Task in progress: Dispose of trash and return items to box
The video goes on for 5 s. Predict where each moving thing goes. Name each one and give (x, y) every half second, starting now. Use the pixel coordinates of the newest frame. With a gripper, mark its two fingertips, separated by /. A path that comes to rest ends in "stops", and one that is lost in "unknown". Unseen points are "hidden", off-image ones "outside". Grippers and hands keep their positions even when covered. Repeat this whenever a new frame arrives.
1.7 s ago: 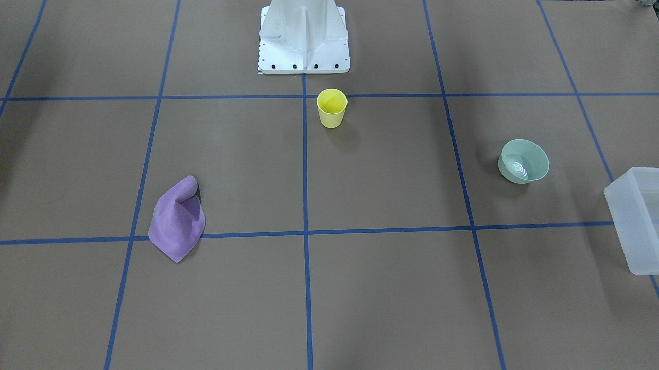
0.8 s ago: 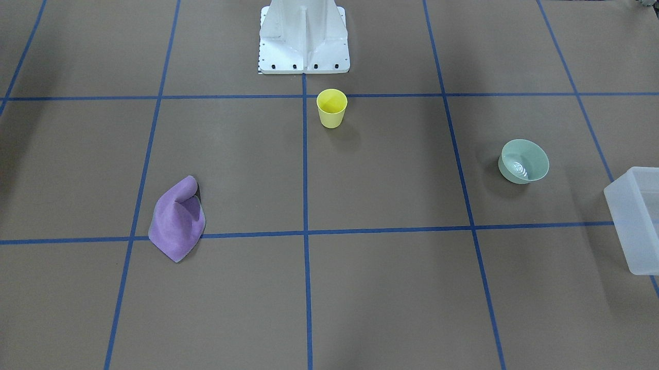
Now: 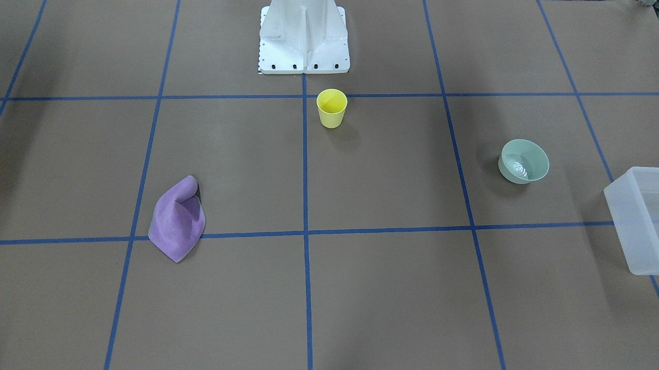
pale green bowl: (523, 161) (523, 161) (523, 161) (523, 161) (544, 160) (566, 158) (610, 165) (658, 182) (658, 198) (658, 213) (658, 216)
right gripper: outside outside (567, 152)/(605, 158) (535, 167)/(561, 171) (555, 165)/(572, 169) (578, 163)/(587, 165) (591, 161)/(595, 163) outside outside outside outside

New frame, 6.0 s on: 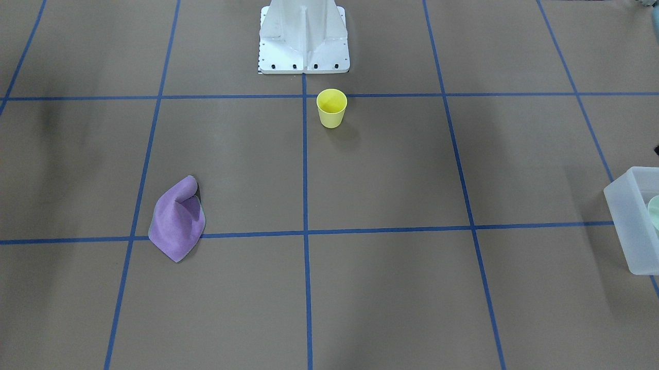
yellow cup: (332, 108) (332, 108) (332, 108) (332, 108) (333, 108) (342, 107) (352, 106) (462, 136) (584, 170) (658, 191) hidden
left gripper: outside outside outside outside outside outside (0, 148)/(1, 149) (30, 158)/(46, 159) (63, 169)/(97, 171) (93, 175)/(137, 177) (116, 173)/(160, 174)
right gripper: (656, 153)/(658, 160) (508, 124)/(534, 131) (388, 102)/(428, 109) (340, 98)/(373, 102) (336, 101)/(357, 103) (351, 101)/(363, 103) (365, 102)/(370, 103) outside outside outside outside

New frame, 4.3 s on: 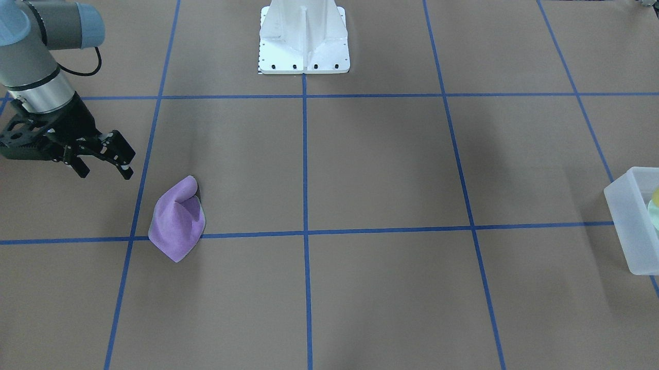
left gripper: (83, 176)/(128, 178) (107, 174)/(151, 175) (130, 172)/(175, 173) (143, 171)/(187, 172) (145, 171)/(188, 172) (146, 171)/(189, 172) (152, 182)/(194, 184) (156, 193)/(193, 195) (156, 203)/(183, 205) (166, 206)/(177, 208) (159, 212)/(163, 213)

